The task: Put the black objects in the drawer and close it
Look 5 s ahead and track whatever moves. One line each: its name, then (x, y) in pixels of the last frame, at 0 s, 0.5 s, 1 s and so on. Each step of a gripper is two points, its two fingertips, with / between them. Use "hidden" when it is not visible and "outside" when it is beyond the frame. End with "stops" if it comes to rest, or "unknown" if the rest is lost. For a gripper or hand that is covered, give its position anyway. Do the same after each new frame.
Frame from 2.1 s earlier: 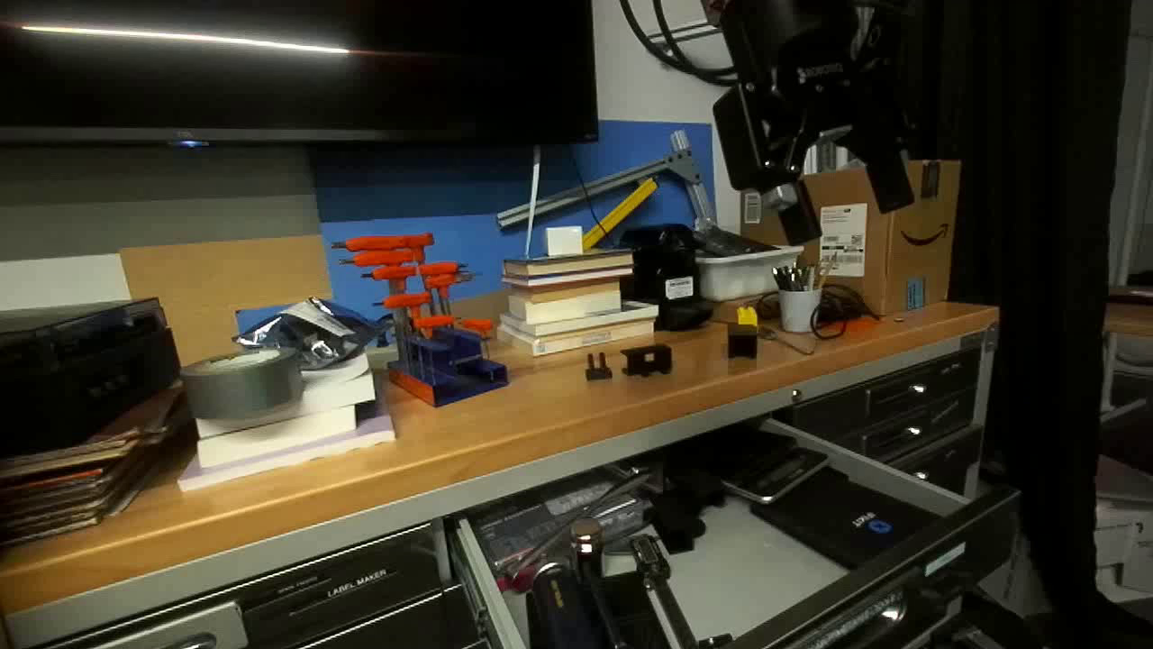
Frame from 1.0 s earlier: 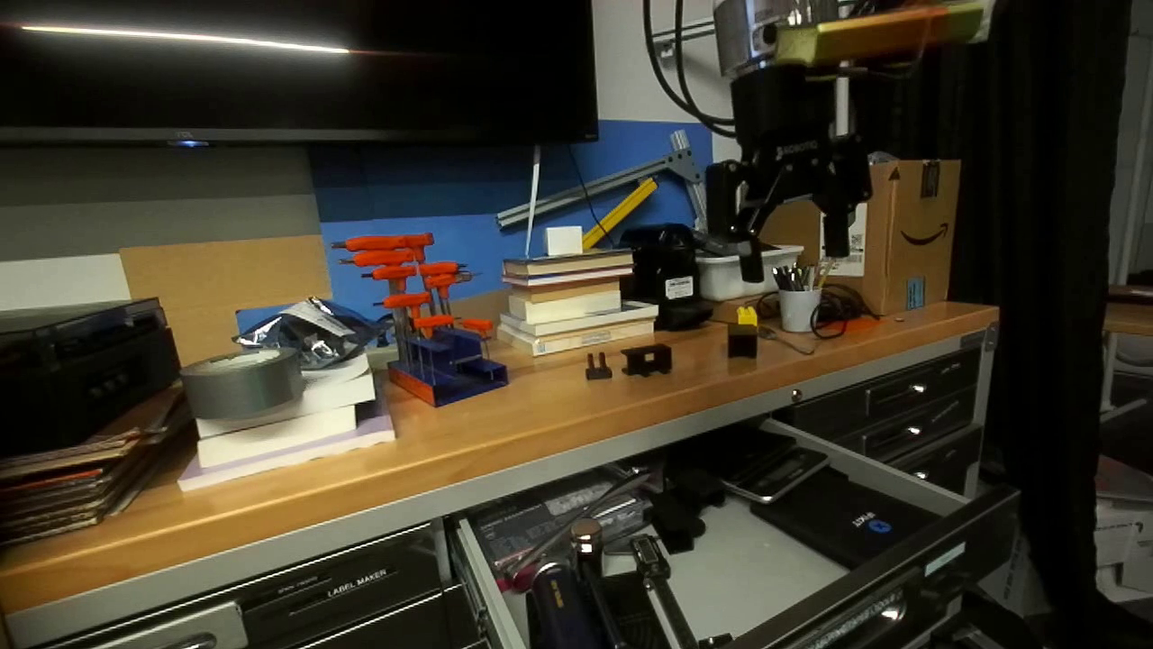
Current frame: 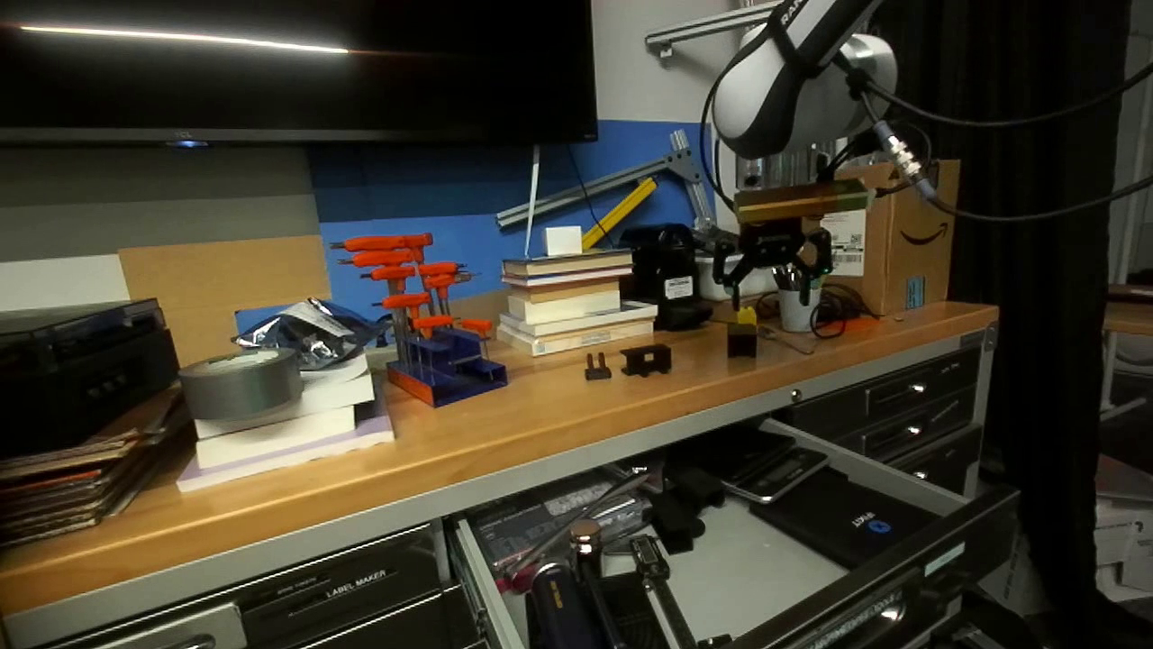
black rectangular block: (742, 341) (742, 341) (742, 341) (744, 341) (748, 343) (755, 348) (773, 364) (778, 416) (765, 461) (744, 502) (746, 512)
gripper: (803, 304)/(740, 310) (757, 316)/(701, 319) (764, 323)/(710, 326) (774, 337)/(721, 340) (764, 349)/(736, 351) (772, 353)/(742, 356) (791, 375)/(758, 378) (801, 417)/(769, 422) (774, 466)/(745, 473) (757, 506)/(730, 515) (755, 530)/(730, 541)

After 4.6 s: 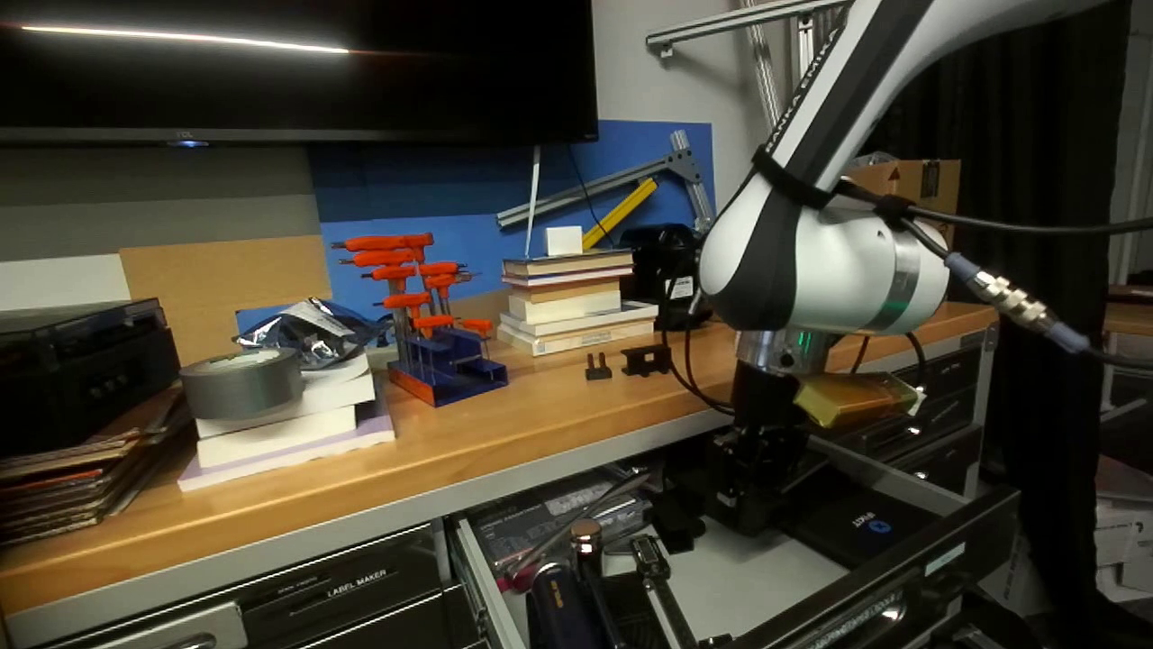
gripper: (757, 513)/(730, 523) (753, 530)/(728, 542) (753, 521)/(729, 533) (764, 513)/(724, 532) (753, 464)/(704, 482) (728, 373)/(674, 385) (687, 340)/(634, 350) (671, 343)/(623, 354) (676, 344)/(629, 355) (677, 348)/(631, 360) (677, 356)/(636, 366)

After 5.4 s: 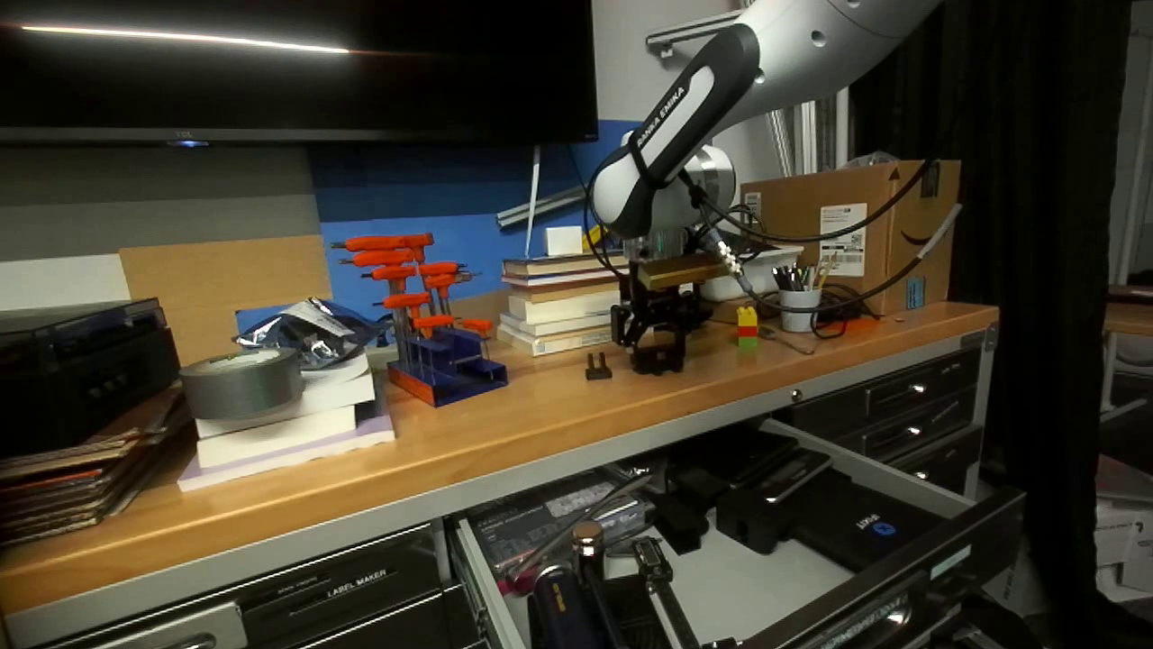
wide black bracket: (656, 359) (671, 366) (700, 379) (735, 438) (734, 489) (712, 529) (700, 557) (699, 569) (705, 574) stops
gripper: (680, 356)/(640, 367) (695, 362)/(652, 374) (726, 374)/(676, 386) (768, 428)/(714, 442) (767, 483)/(708, 493) (739, 526)/(678, 536) (724, 549)/(668, 566) (722, 558)/(669, 578) (726, 544)/(667, 568) (708, 470)/(650, 490) (677, 371)/(619, 386)

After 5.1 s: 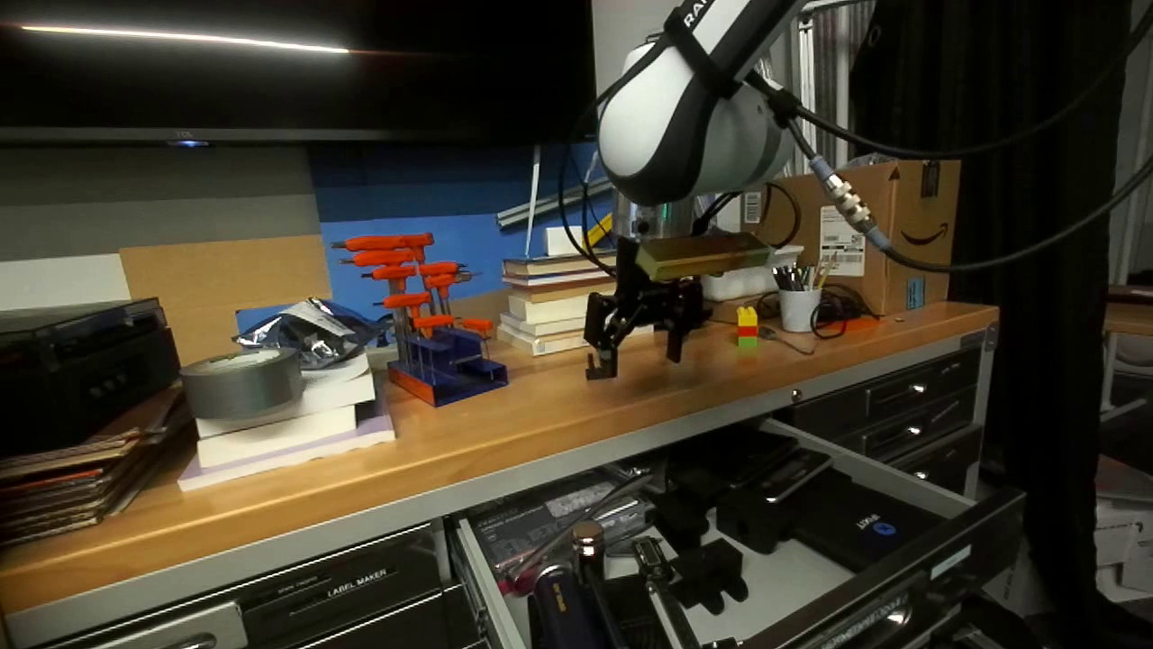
small black two-pronged piece: (598, 368) (598, 368) (598, 368) (598, 368) (600, 367) (605, 366) (630, 369) (679, 383) (722, 433) (765, 482) (794, 533)
gripper: (672, 362)/(614, 376) (640, 345)/(585, 355) (636, 346)/(584, 354) (633, 352)/(582, 359) (624, 361)/(583, 366) (611, 363)/(594, 366) (633, 368)/(616, 371) (688, 367)/(670, 372) (744, 389)/(723, 392) (782, 455)/(759, 457) (796, 510)/(771, 511)

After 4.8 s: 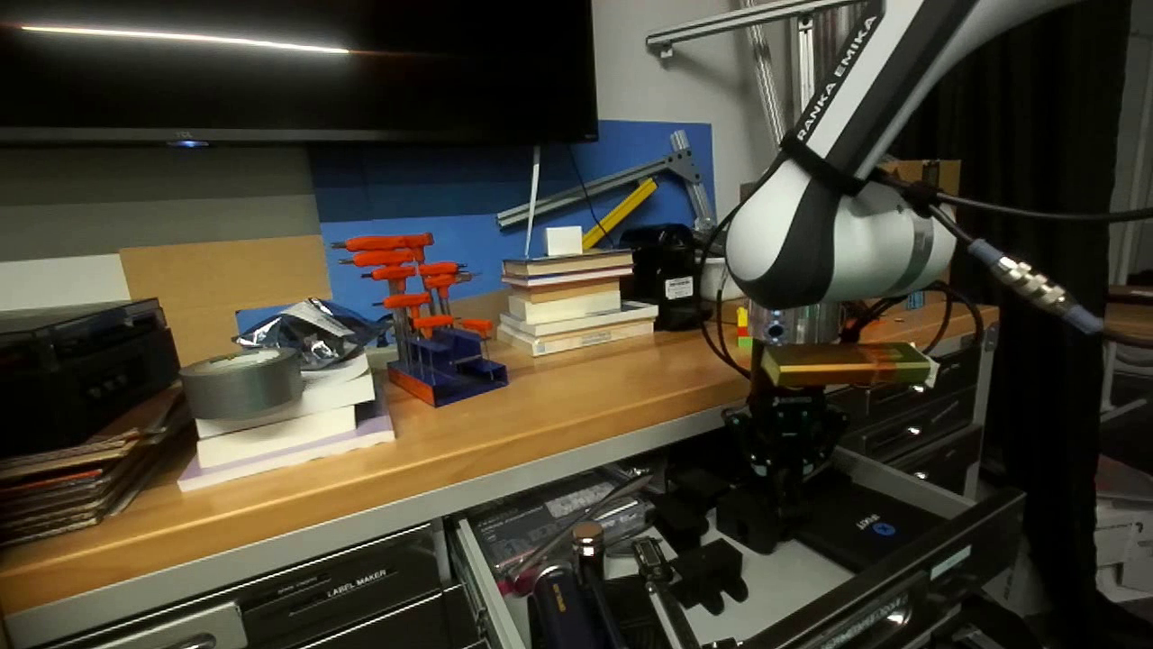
black rectangular block: (749, 521) (749, 521) (749, 521) (749, 521) (749, 521) (749, 521) (749, 521) (745, 518) (725, 505) (704, 491) (690, 482)
wide black bracket: (706, 575) (706, 575) (706, 575) (706, 575) (706, 575) (706, 575) (706, 575) (702, 571) (678, 550) (655, 528) (639, 513)
small black two-pronged piece: (791, 512) (795, 550) (791, 562) (791, 562) (791, 562) (791, 562) (791, 562) (785, 558) (757, 538) (729, 517) (708, 502)
black metal tool drawer: (739, 552) (739, 552) (739, 552) (739, 552) (739, 552) (739, 552) (739, 552) (733, 550) (708, 545) (682, 539) (664, 534)
gripper: (792, 491)/(768, 492) (802, 534)/(776, 534) (817, 548)/(774, 548) (827, 532)/(748, 537) (849, 480)/(765, 489) (926, 502)/(823, 502) (979, 574)/(865, 559) (927, 611)/(825, 575) (884, 604)/(798, 556) (809, 564)/(735, 520) (756, 542)/(688, 501)

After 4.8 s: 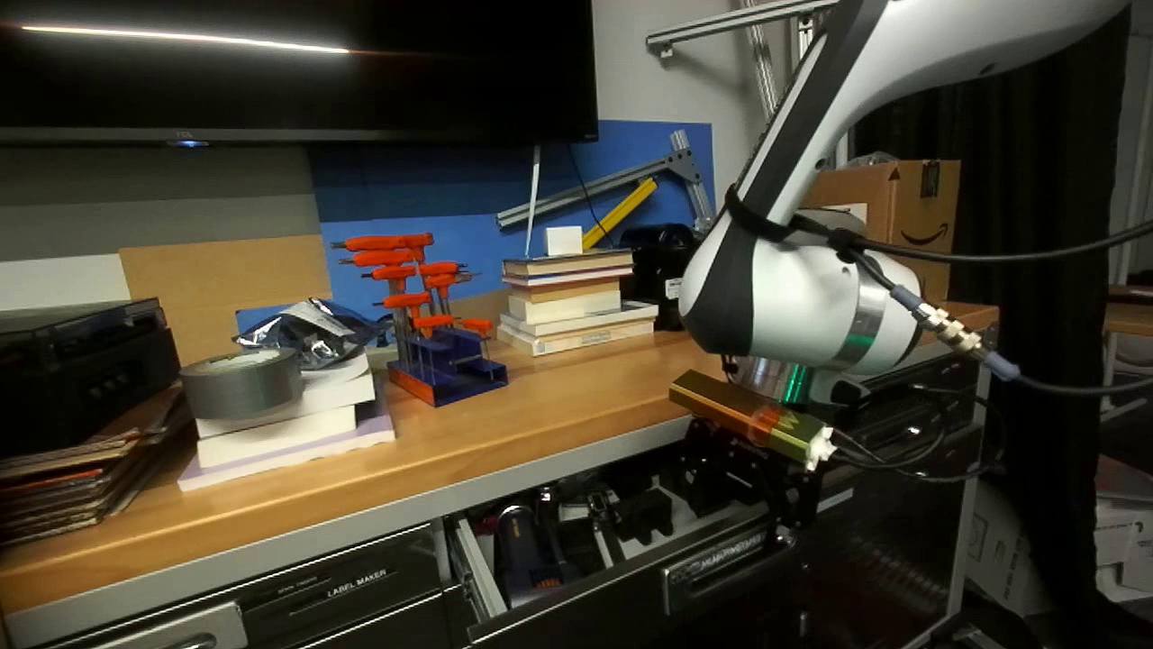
wide black bracket: (641, 516) (635, 510) (631, 507) (631, 507) (631, 507) (631, 507) (631, 507) (629, 505) (616, 492) (605, 481) hidden
black metal tool drawer: (667, 535) (660, 531) (656, 528) (656, 528) (656, 528) (656, 528) (656, 528) (654, 527) (642, 520) (630, 512) (624, 507)
gripper: (766, 548)/(697, 507) (758, 524)/(688, 489) (802, 453)/(731, 425) (915, 404)/(831, 391) (1029, 454)/(919, 464) (1038, 524)/(924, 542) (991, 603)/(878, 608) (905, 631)/(806, 615) (829, 633)/(750, 595) (736, 606)/(680, 562) (687, 588)/(639, 545)

